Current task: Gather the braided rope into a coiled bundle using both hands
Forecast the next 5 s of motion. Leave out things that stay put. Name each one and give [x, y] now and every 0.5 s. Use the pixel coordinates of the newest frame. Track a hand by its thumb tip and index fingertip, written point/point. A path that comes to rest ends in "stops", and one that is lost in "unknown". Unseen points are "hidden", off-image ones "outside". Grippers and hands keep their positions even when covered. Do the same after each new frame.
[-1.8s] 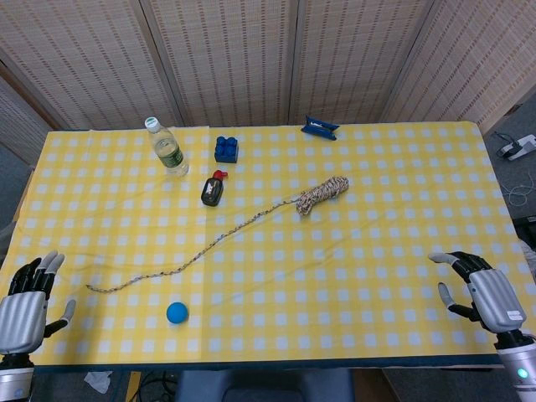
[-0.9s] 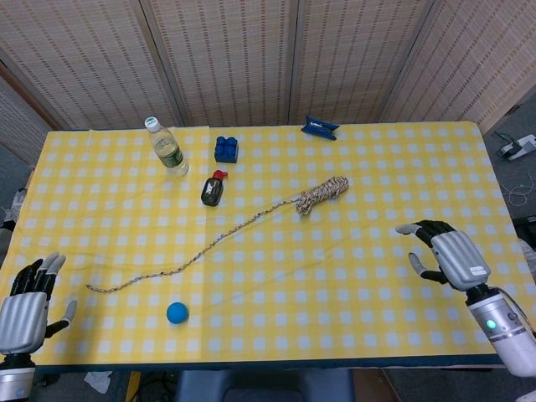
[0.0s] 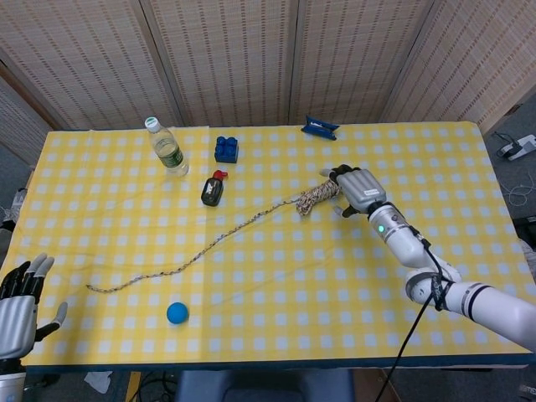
left robot hand: [64, 304]/[52, 259] [61, 307]/[48, 261] [58, 310]/[44, 265] [61, 310]/[48, 265] [63, 310]/[51, 265] [63, 311]/[49, 265] [63, 311]/[51, 266] [65, 311]/[54, 266] [71, 294]/[64, 251] [108, 274]/[110, 241] [143, 270]/[148, 248]
right robot hand: [335, 208]/[321, 173] [328, 199]/[315, 171] [327, 199]/[318, 172] [332, 210]/[321, 174] [334, 218]/[322, 178] [329, 217]/[319, 185] [324, 216]/[318, 188] [323, 215]/[319, 191] [320, 215]/[316, 192] stops

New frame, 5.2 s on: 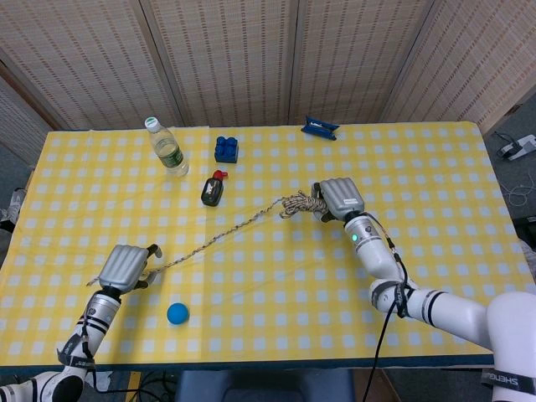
braided rope: [262, 216] [260, 216] [262, 216] [263, 216] [263, 216] [265, 214] [260, 215] [237, 221] [219, 230] [219, 245] [220, 255]
left robot hand: [154, 273]/[159, 254] [157, 276]/[160, 260] [155, 275]/[158, 266] [153, 274]/[155, 267] [152, 272]/[152, 266] [151, 263]/[151, 257] [163, 249]/[163, 244] [200, 240]/[198, 234] [224, 237]/[223, 230] [216, 214]/[213, 207] [189, 201]/[187, 195]
right robot hand: [316, 214]/[313, 192] [314, 213]/[312, 191] [316, 213]/[314, 191] [317, 214]/[316, 192] [318, 213]/[316, 192] [314, 214]/[312, 192] [293, 218]/[290, 195] [253, 226]/[250, 202] [229, 238]/[226, 210] [232, 252]/[224, 224] [231, 266]/[222, 238]

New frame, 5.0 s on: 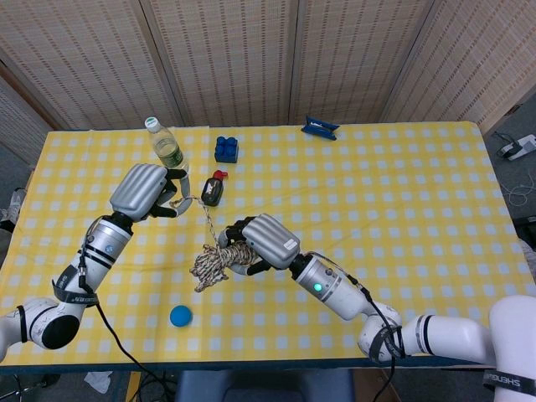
braided rope: [220, 255] [226, 248] [232, 229] [237, 215] [240, 201] [230, 195] [218, 206] [208, 238] [209, 246] [215, 241] [223, 231]
left robot hand: [189, 201]/[187, 195] [173, 214]/[169, 209] [158, 225]/[156, 220] [152, 228]/[149, 224] [153, 221]/[148, 217] [174, 222]/[171, 217] [213, 233]/[208, 226] [218, 219]/[218, 210] [199, 203]/[197, 197] [180, 206]/[177, 200] [173, 215]/[170, 210]
right robot hand: [231, 266]/[222, 238] [239, 261]/[227, 229] [245, 241]/[235, 209] [248, 226]/[242, 195] [250, 213]/[247, 182] [238, 206]/[238, 177] [225, 216]/[224, 188] [216, 243]/[210, 218] [217, 257]/[209, 228] [224, 253]/[214, 224] [232, 244]/[223, 212]

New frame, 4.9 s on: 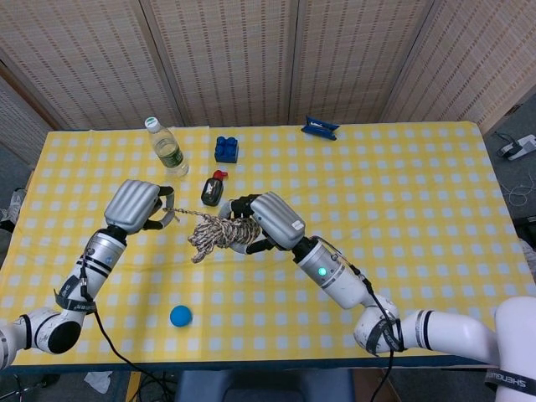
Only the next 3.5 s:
braided rope: [222, 232] [227, 225] [231, 221] [238, 217] [250, 216] [266, 216] [274, 216] [274, 217]
left robot hand: [173, 214]/[170, 208] [172, 223]/[168, 218] [166, 231]/[163, 226] [159, 233]/[156, 228] [137, 243]/[133, 239] [100, 243]/[100, 232] [64, 279]/[59, 233] [52, 302]/[39, 255]
right robot hand: [231, 245]/[222, 214] [234, 238]/[226, 207] [238, 234]/[231, 203] [246, 229]/[239, 198] [256, 228]/[249, 198] [273, 228]/[265, 199] [280, 228]/[271, 199] [280, 229]/[272, 199]

